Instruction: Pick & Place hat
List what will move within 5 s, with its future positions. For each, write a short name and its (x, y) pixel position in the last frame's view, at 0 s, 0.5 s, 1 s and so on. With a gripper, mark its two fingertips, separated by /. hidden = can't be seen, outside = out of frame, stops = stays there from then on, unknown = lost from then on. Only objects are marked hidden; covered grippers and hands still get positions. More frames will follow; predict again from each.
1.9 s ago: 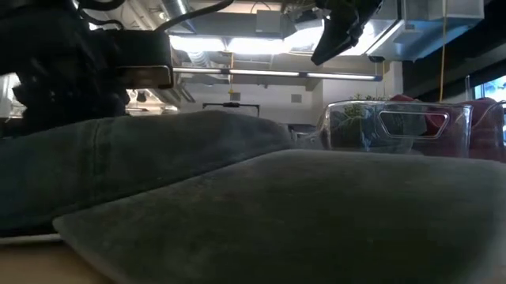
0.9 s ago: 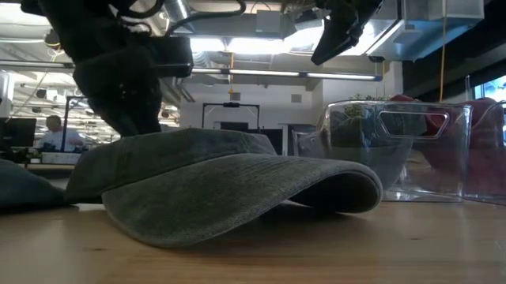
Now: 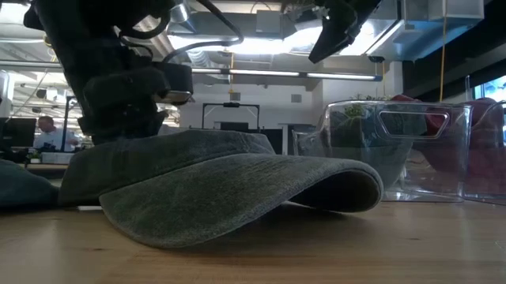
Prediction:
olive green baseball cap: (219, 184) (217, 182) (229, 180) (247, 152) (255, 139) (255, 136) (254, 135) (252, 125) (262, 110) (321, 72) (375, 50)
robot's left gripper: (152, 197)/(159, 198) (162, 194)/(164, 195) (180, 165)/(180, 165) (238, 91)/(238, 91) (248, 68)/(248, 68) (249, 63)/(249, 63) (249, 63)/(249, 63) (248, 63)/(250, 62) (228, 1)/outside (223, 8)/outside (219, 19)/(223, 11)
robot's right gripper: (309, 60)/(312, 62) (309, 60)/(312, 62) (305, 39)/(303, 50) (279, 33)/(273, 50) (269, 42)/(262, 64) (267, 51)/(261, 71) (266, 60)/(264, 63) (265, 59)/(264, 63) (263, 33)/(263, 36) outside outside

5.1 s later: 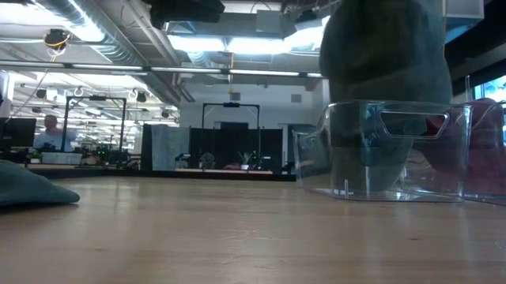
olive green baseball cap: (384, 62) (375, 111) (381, 130) stops
dark green baseball cap: (16, 186) (16, 186) (16, 186) (16, 186) (16, 186) (15, 187) (11, 193) (19, 196) (33, 189) (78, 164) (152, 125)
robot's left gripper: (219, 20)/(223, 12) (219, 28)/(223, 21) (218, 30)/(222, 23) (104, 104)/(104, 95) outside (51, 117)/(25, 109) outside (41, 200)/(10, 202) (55, 198)/(54, 198) (153, 136)/(153, 136) (212, 52)/(212, 52)
robot's right gripper: (358, 0)/(359, 3) (357, 69)/(358, 69) (365, 73)/(371, 74) (323, 26)/(331, 32) (314, 55)/(321, 60) (312, 56)/(320, 61) (312, 55)/(320, 62) (312, 56)/(320, 62) (313, 55)/(320, 62) (313, 48)/(318, 59) (302, 35)/(307, 50)

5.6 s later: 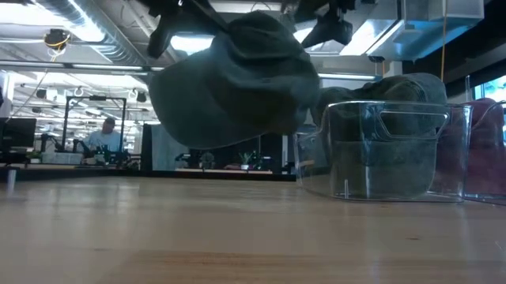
dark green baseball cap: (236, 82) (241, 69) (247, 56) (251, 46) (251, 47) (296, 37) (349, 34) (386, 40) (395, 41) (399, 39) (397, 45)
robot's left gripper: (228, 33)/(228, 33) (238, 8)/(238, 8) (236, 4)/(236, 4) outside outside outside outside (212, 15)/(219, 5) (211, 17)/(218, 7) (212, 20)/(218, 10) (214, 27)/(221, 17)
robot's right gripper: (297, 20)/(302, 46) (312, 4)/(311, 34) (311, 15)/(311, 28) (298, 4)/(298, 16) (297, 12)/(297, 15) outside outside outside outside outside outside

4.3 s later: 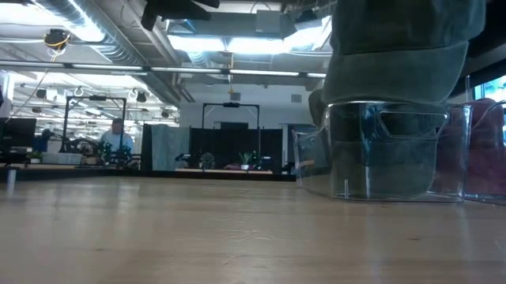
dark green baseball cap: (400, 39) (398, 39) (395, 54) (393, 98) (390, 113) (390, 117) (391, 120) (394, 122) stops
robot's left gripper: (211, 18)/(218, 7) (212, 24)/(219, 14) (214, 29)/(221, 20) (212, 33)/(220, 24) (212, 34)/(219, 25) (214, 34)/(221, 23) (204, 49)/(211, 42) (197, 57)/(204, 50) (196, 58)/(203, 50) (195, 56)/(202, 48) (169, 30)/(173, 20)
robot's right gripper: outside outside outside (407, 31)/(406, 33) (391, 51)/(391, 53) (406, 59)/(407, 60) (384, 61)/(389, 67) outside/(296, 6) (336, 110)/(334, 109) (333, 96)/(332, 96) outside

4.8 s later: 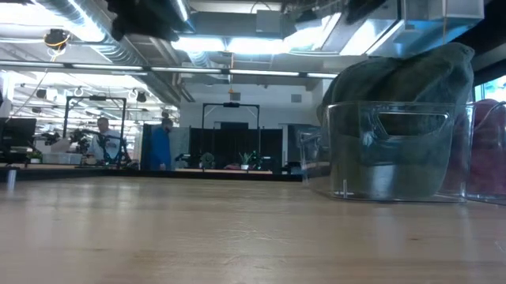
robot's left gripper: (181, 42)/(186, 34) (160, 30)/(164, 20) (153, 39)/(150, 24) (135, 58)/(134, 47) (130, 83)/(130, 74) stops
robot's right gripper: (343, 20)/(341, 29) outside outside outside/(439, 4) outside/(438, 21) (443, 40)/(420, 56) stops

